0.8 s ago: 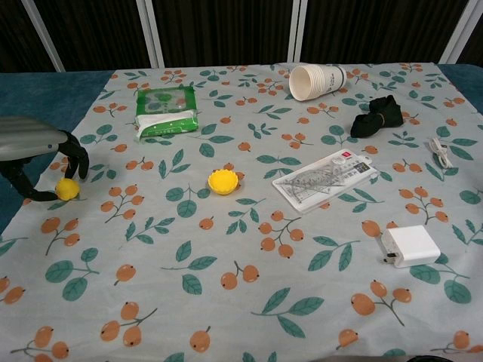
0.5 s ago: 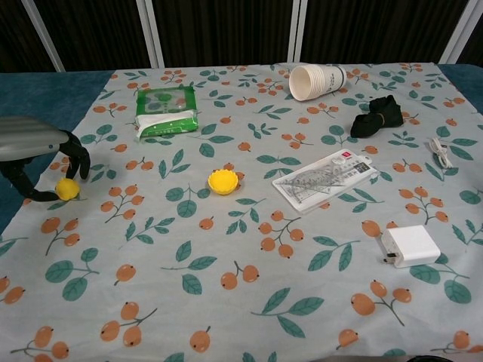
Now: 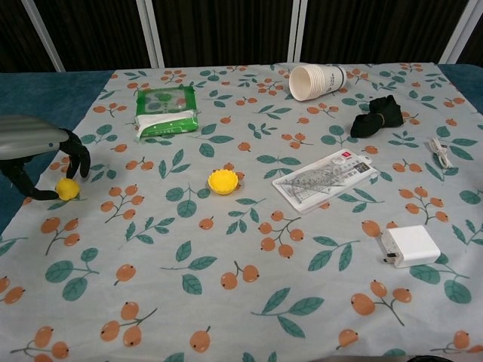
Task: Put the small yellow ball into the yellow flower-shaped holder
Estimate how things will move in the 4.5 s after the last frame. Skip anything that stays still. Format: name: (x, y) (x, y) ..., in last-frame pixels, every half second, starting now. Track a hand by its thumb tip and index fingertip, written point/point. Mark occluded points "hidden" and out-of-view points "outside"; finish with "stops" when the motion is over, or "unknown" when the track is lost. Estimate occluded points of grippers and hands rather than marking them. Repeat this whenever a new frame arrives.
small yellow ball toy: (67, 189) (67, 189) (74, 178) (91, 157) (156, 147) (211, 159) (229, 166) (226, 171) (223, 179) (223, 179)
five-fingered robot hand: (57, 195)/(69, 177) (60, 199)/(71, 179) (68, 188)/(77, 168) (87, 167)/(93, 147) (153, 155)/(158, 137) (209, 166)/(213, 149) (227, 174)/(230, 156) (224, 176)/(240, 145) (204, 164)/(238, 115) (134, 106)/(171, 48)

